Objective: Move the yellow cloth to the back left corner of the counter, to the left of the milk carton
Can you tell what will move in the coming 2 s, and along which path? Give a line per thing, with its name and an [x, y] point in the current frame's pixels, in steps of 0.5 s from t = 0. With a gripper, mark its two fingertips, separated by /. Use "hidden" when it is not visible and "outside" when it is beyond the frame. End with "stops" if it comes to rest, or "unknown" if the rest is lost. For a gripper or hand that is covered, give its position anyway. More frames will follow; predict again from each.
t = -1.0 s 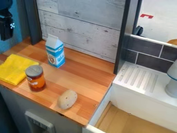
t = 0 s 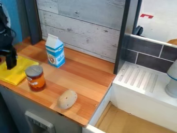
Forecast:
yellow cloth: [15, 69] [15, 70] [21, 61] [23, 57] [24, 53]
black robot gripper: [0, 66]/[10, 69] [1, 68]/[15, 71] [10, 62]/[24, 64] [11, 48]/[25, 51] [12, 34]/[27, 37]

